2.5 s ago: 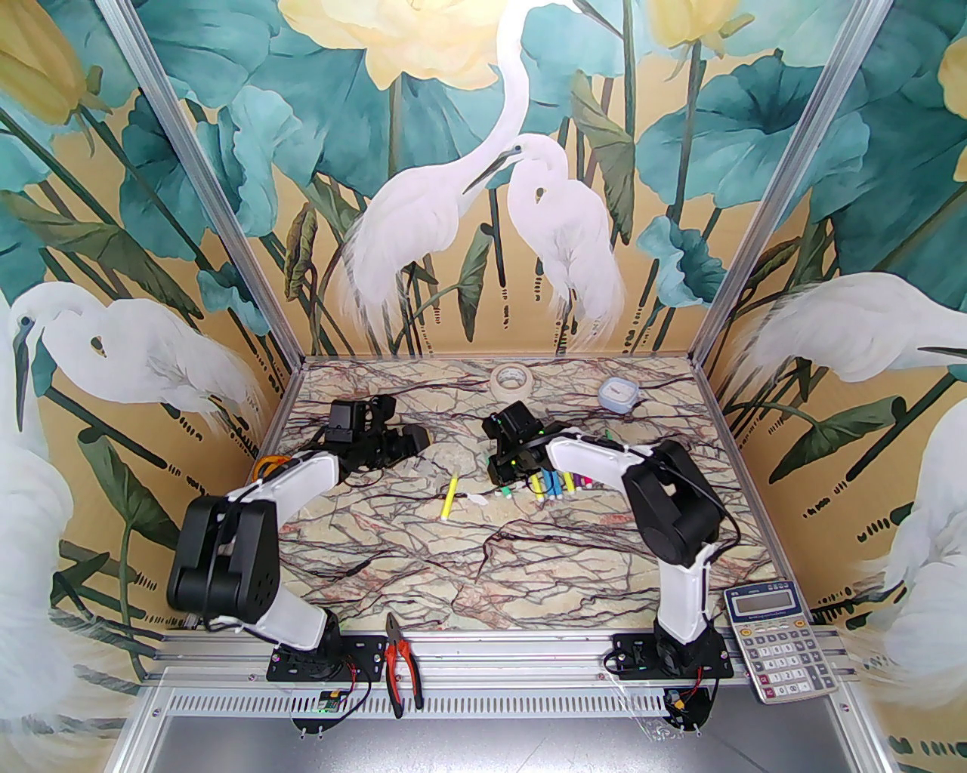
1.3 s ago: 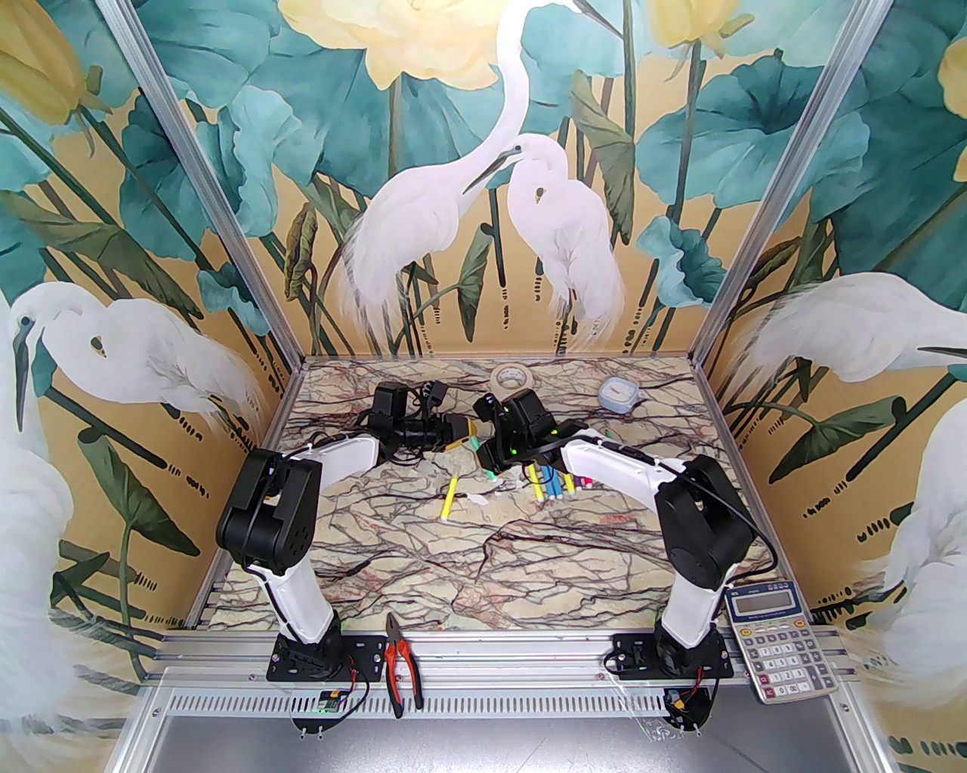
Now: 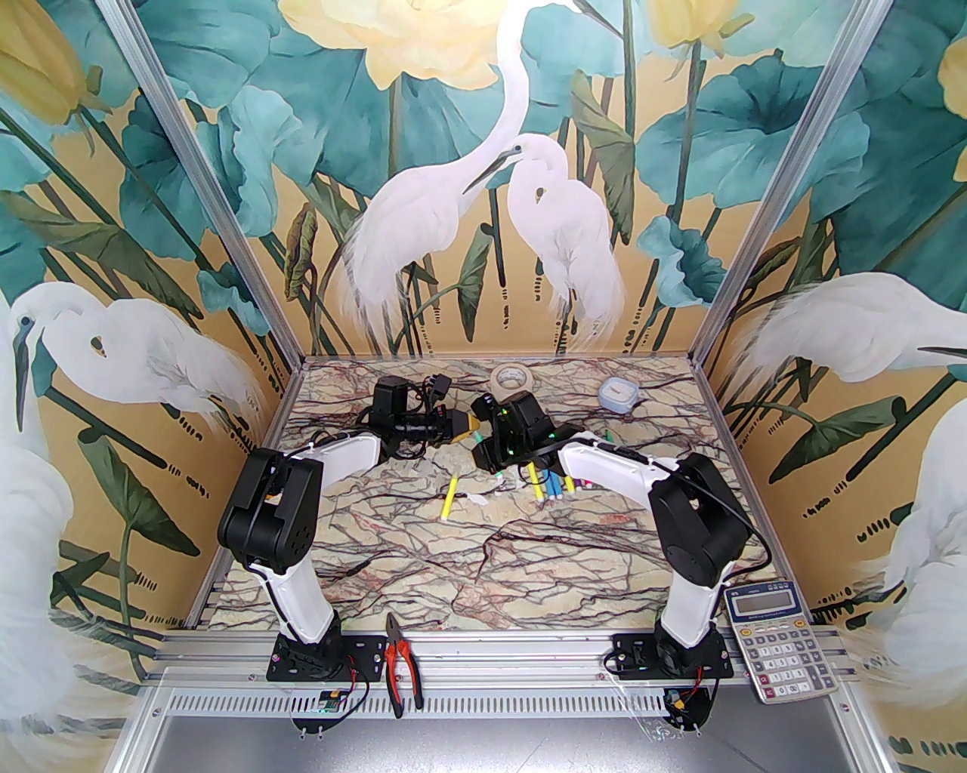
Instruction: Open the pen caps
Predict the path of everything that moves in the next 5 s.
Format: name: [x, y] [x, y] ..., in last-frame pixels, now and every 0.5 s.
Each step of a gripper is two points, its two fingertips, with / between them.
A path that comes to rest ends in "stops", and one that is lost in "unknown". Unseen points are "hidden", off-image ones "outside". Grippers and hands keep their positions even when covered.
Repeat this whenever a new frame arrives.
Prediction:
green highlighter pen: [486, 456] [486, 459] [485, 463] [500, 482] [513, 475] stops
clear pen cap: [473, 432] [469, 434] [466, 435] [443, 423] [435, 428] hidden hidden hidden [426, 475] stops
left gripper: [476, 432]/[476, 426] [472, 435]/[472, 429] [469, 438]/[469, 432] [446, 426]/[444, 420] [438, 431]/[435, 425] [436, 450]/[432, 445] [435, 460]/[430, 457] [434, 471]/[429, 469] [433, 477]/[424, 475] [434, 476]/[417, 473] [438, 466]/[422, 462]
right gripper: [481, 456]/[486, 453] [481, 461]/[487, 457] [481, 465]/[488, 461] [496, 485]/[503, 480] [509, 478]/[516, 475] [515, 474]/[523, 473] [514, 474]/[524, 473] [513, 474]/[525, 473] [512, 474]/[526, 473] [512, 474]/[526, 473] [504, 473]/[518, 471]

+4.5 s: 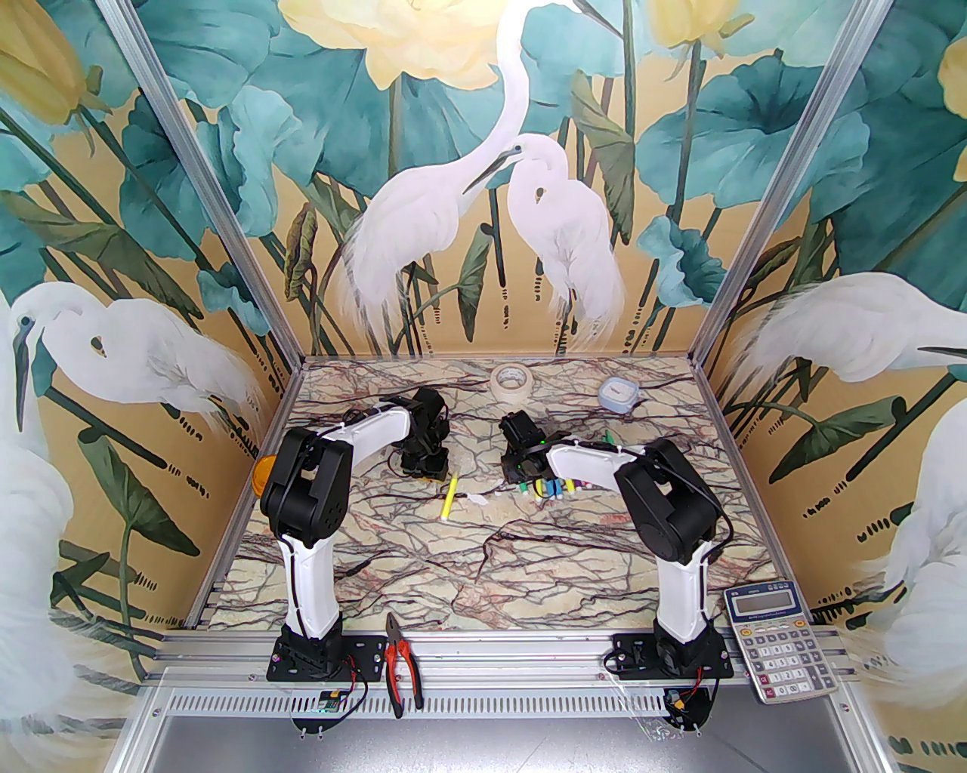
yellow highlighter pen: [450, 495] [450, 495] [450, 495] [450, 495] [450, 495] [456, 494] [464, 492] [478, 487] [482, 481] [478, 475] [473, 470]
clear pen cap: [456, 473] [456, 473] [456, 473] hidden hidden hidden hidden hidden hidden hidden [461, 448]
left gripper: [434, 476]/[417, 473] [438, 466]/[422, 462] [430, 457]/[418, 450] [409, 449]/[402, 437] [402, 447]/[396, 434] [401, 449]/[395, 436] [402, 449]/[396, 435] [411, 450]/[405, 437] [426, 451]/[421, 437] [443, 450]/[441, 435] [461, 448]/[461, 433]
right gripper: [512, 474]/[526, 473] [504, 473]/[518, 471] [483, 475]/[499, 471] [453, 488]/[468, 485] [443, 496]/[458, 495] [449, 497]/[461, 494] [459, 495]/[467, 492] [473, 490]/[481, 487] [478, 484]/[485, 481] [474, 478]/[481, 475] [470, 473]/[476, 470]

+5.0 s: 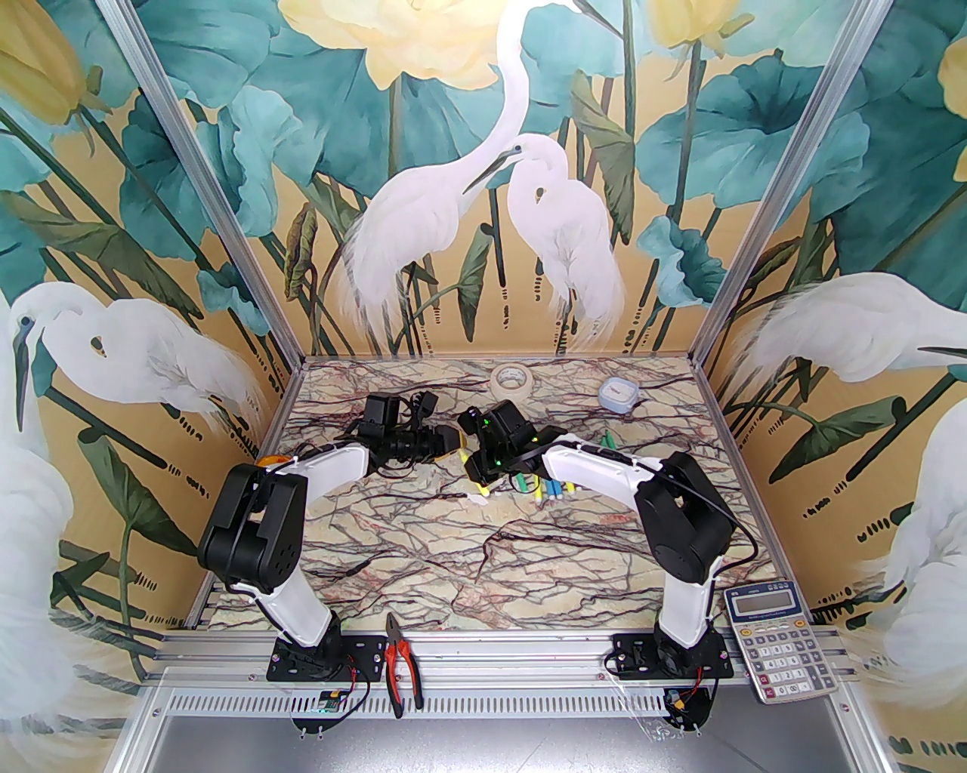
yellow highlighter pen: [473, 470] [472, 468] [473, 468] [475, 465] [484, 476] [497, 477] stops
clear pen cap: [461, 448] [460, 447] [461, 447] [461, 442] [451, 434] [447, 431] hidden hidden [435, 486] stops
left gripper: [461, 448]/[461, 433] [462, 450]/[462, 436] [464, 447]/[464, 440] [464, 443]/[464, 437] [455, 436]/[454, 430] [451, 434]/[448, 428] [449, 455]/[444, 451] [443, 481]/[437, 479] [443, 486]/[430, 485] [452, 473]/[436, 468] [430, 448]/[419, 437]
right gripper: [470, 473]/[476, 470] [469, 471]/[475, 468] [468, 471]/[476, 468] [470, 469]/[478, 466] [480, 480]/[487, 476] [492, 481]/[500, 478] [498, 476]/[505, 473] [499, 475]/[506, 472] [497, 476]/[509, 473] [495, 471]/[510, 466] [521, 435]/[533, 423]

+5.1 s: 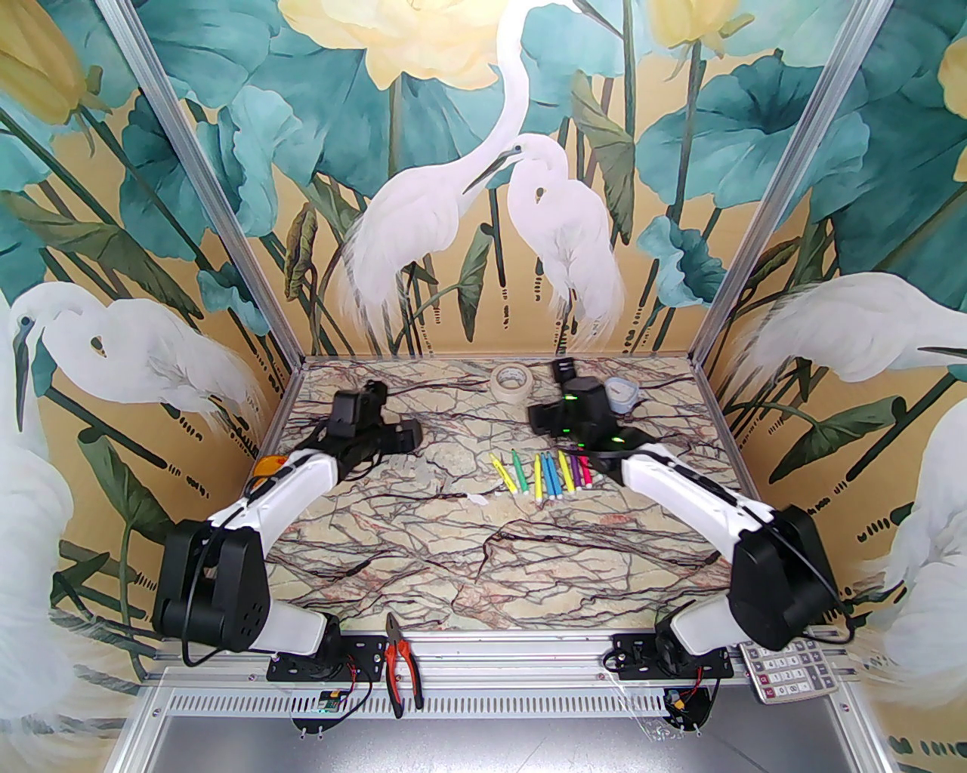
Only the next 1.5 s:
left gripper: [422, 442]/[411, 430] [397, 439]/[379, 432] [382, 448]/[358, 442] [378, 442]/[352, 438]
right gripper: [530, 424]/[541, 411] [607, 429]/[629, 423] [633, 444]/[660, 441] [635, 445]/[663, 442]

